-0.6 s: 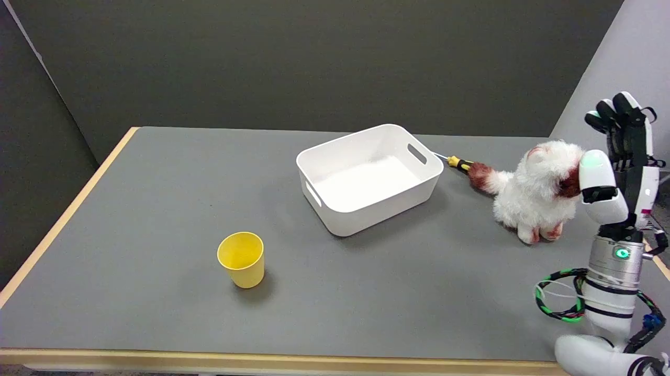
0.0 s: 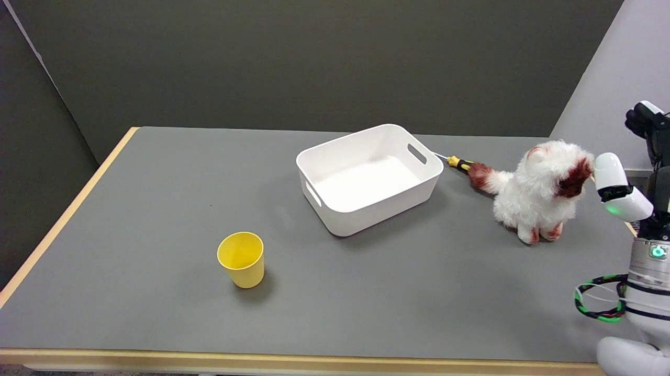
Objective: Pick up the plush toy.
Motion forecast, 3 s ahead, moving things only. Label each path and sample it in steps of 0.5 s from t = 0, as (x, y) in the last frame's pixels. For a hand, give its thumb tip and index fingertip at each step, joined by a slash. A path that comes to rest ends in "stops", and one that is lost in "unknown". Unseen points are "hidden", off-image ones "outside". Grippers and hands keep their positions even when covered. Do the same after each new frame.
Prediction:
white and brown plush toy: (536, 192) (536, 192) (535, 192) (528, 195) (528, 198) (544, 178) (564, 149)
five-fingered robot hand: (606, 158)/(630, 117) (563, 156)/(591, 112) (530, 154)/(555, 114) (516, 174)/(549, 143) (510, 182)/(546, 157) (527, 163)/(566, 136) (548, 138)/(589, 106)

